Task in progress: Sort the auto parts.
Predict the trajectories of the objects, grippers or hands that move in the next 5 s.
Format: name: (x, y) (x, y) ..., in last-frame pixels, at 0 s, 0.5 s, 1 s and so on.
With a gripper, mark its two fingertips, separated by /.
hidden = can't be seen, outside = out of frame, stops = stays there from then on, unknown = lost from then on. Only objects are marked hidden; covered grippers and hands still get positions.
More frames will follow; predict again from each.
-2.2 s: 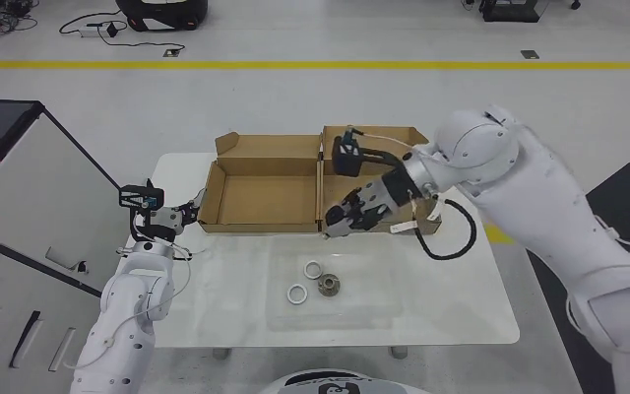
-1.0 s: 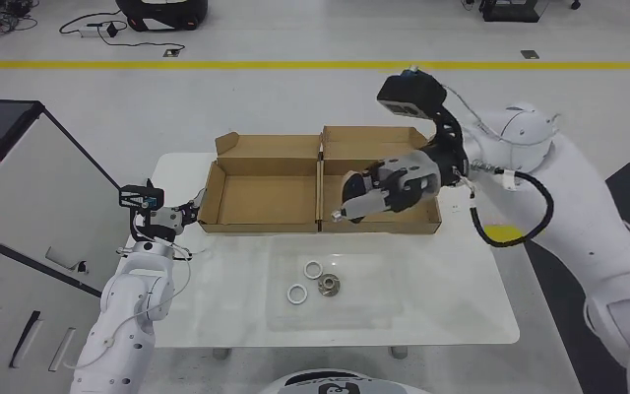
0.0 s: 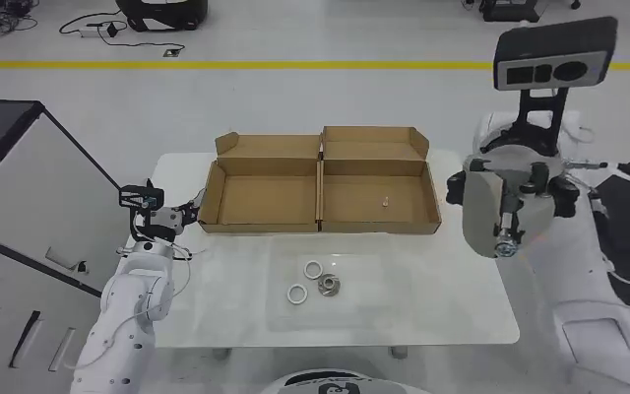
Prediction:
small silver bolt: (506, 246) (558, 244) (446, 233) (459, 226) (457, 223) (479, 217) (478, 208) (460, 196) (442, 158) (411, 142) (390, 147)
robot's right gripper: (488, 240)/(486, 239) (534, 239)/(531, 239) (436, 226)/(434, 226) (445, 222)/(443, 221) (444, 216)/(442, 216) (456, 210)/(454, 210) (472, 212)/(470, 211) (450, 199)/(448, 199) (439, 156)/(438, 156) (407, 143)/(407, 143) (391, 150)/(391, 150)

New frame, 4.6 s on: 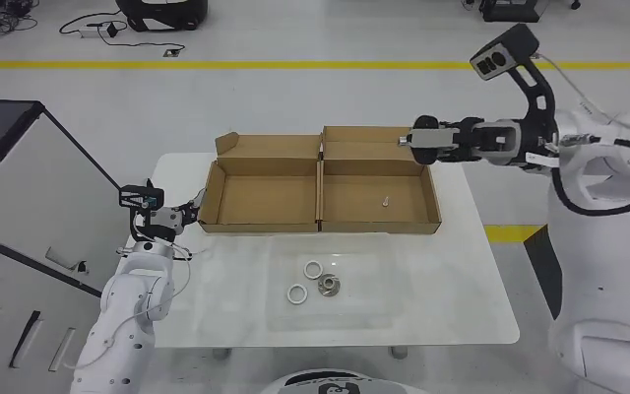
small silver bolt: (405, 141) (387, 149) (384, 153) (381, 150) (384, 150) (395, 161) (407, 172) hidden hidden hidden hidden
robot's right gripper: (402, 144)/(402, 144) (390, 151)/(390, 151) (387, 154)/(388, 154) (385, 151)/(386, 151) (388, 150)/(389, 150) (395, 161)/(396, 161) (410, 169)/(411, 169) (421, 165)/(421, 165) (419, 175)/(419, 175) (419, 185)/(420, 185) (414, 194)/(415, 194)

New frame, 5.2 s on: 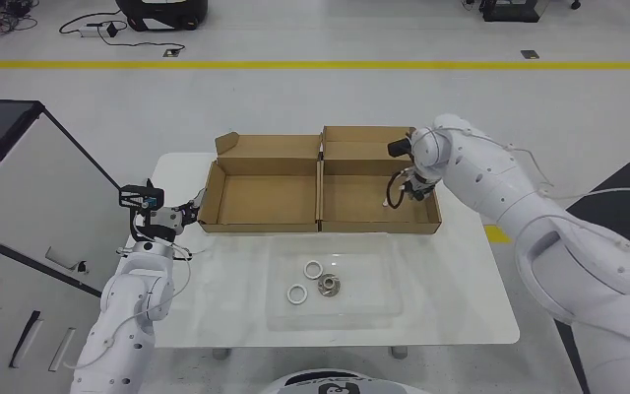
robot's right gripper: (414, 196)/(415, 196) (409, 200)/(409, 200) (407, 207)/(407, 207) (407, 210)/(407, 210) (406, 213)/(407, 213) (398, 216)/(416, 211) (390, 209)/(428, 200) (384, 197)/(431, 188) (377, 187)/(423, 182) (387, 186)/(414, 190) (440, 190)/(434, 202)

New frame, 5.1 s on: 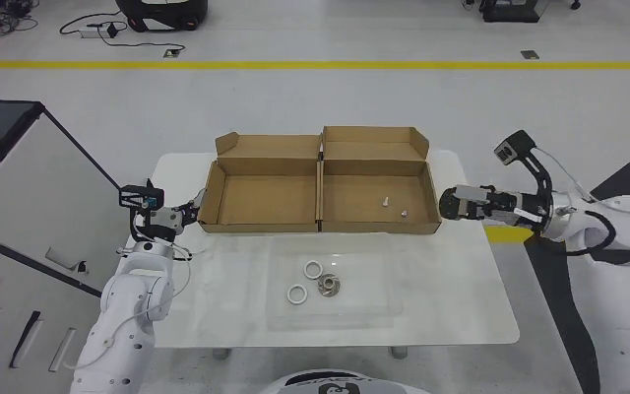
robot's left gripper: (145, 183)/(209, 192) (145, 183)/(209, 192) (145, 183)/(209, 192) (157, 153)/(221, 181) (209, 146)/(254, 201) (252, 150)/(277, 215) (289, 148)/(299, 215) (309, 151)/(307, 216) (312, 163)/(307, 225) (308, 182)/(303, 245) (316, 217)/(304, 281)
robot's right gripper: (453, 192)/(440, 206) (512, 196)/(462, 213) stops

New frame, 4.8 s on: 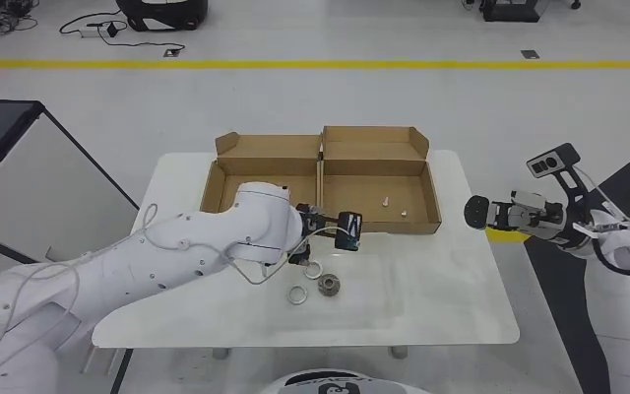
robot's left gripper: (314, 204)/(303, 268) (322, 228)/(311, 291) (326, 232)/(319, 293) (327, 243)/(324, 303) (327, 248)/(331, 306) (327, 251)/(332, 307) (329, 252)/(334, 308) (329, 252)/(334, 308) (332, 258)/(334, 314) (332, 258)/(333, 310) (333, 267)/(333, 301)

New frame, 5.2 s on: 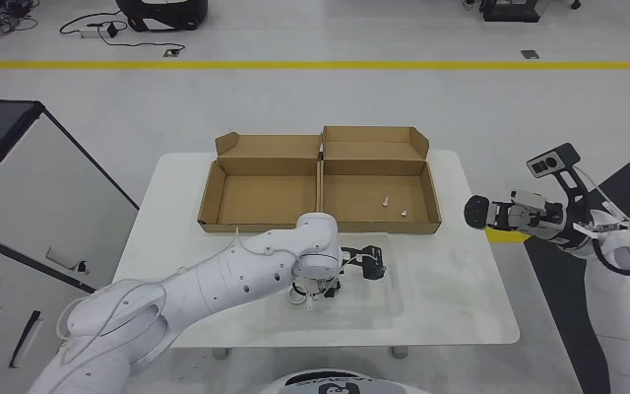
round metal impeller: (329, 285) (329, 285) (329, 285) (329, 285) (330, 285) (330, 284) (334, 275) (337, 265) (336, 262) (338, 254) (344, 249)
robot's left gripper: (332, 269)/(332, 298) (329, 270)/(329, 297) (328, 271)/(328, 298) (329, 273)/(329, 295) (329, 273)/(329, 296) (329, 278)/(329, 287) (333, 268)/(333, 277) (337, 257)/(336, 267) (336, 255)/(333, 266) (338, 246)/(336, 258) (344, 239)/(341, 253)

